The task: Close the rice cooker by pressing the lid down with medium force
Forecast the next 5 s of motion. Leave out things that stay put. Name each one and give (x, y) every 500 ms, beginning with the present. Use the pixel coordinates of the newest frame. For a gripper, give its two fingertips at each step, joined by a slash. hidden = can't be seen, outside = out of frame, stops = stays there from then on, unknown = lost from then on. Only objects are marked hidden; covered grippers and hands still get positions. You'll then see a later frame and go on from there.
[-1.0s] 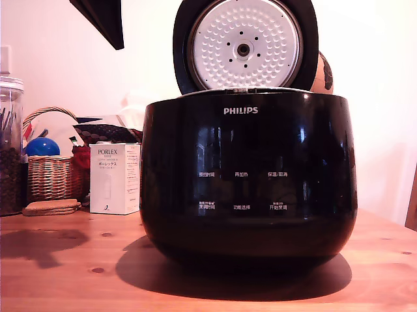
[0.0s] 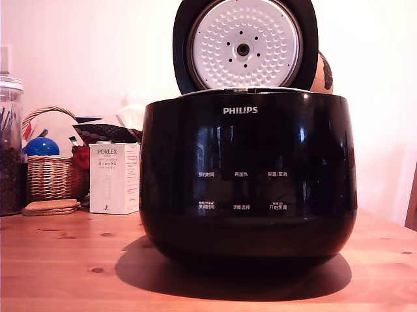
black robot gripper: outside outside outside outside outside (227, 35)/(232, 32) (228, 39)/(233, 36) (227, 33)/(232, 30) (219, 20)/(224, 17) (213, 18)/(219, 15) (213, 25)/(218, 23)

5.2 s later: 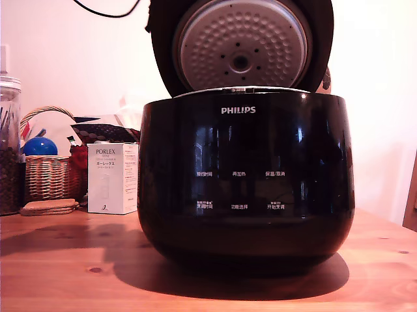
black rice cooker lid: (242, 44) (242, 45) (243, 47) (244, 48) (245, 57) (246, 69) (246, 71) stops
black robot gripper: (212, 29)/(218, 26) (212, 33)/(217, 30) (211, 36)/(216, 34) (210, 40)/(215, 38) (214, 48)/(220, 46) (223, 60)/(229, 57) (226, 61)/(231, 59) (229, 63)/(234, 61) (234, 64)/(240, 62) (230, 64)/(236, 61) (216, 62)/(222, 60)

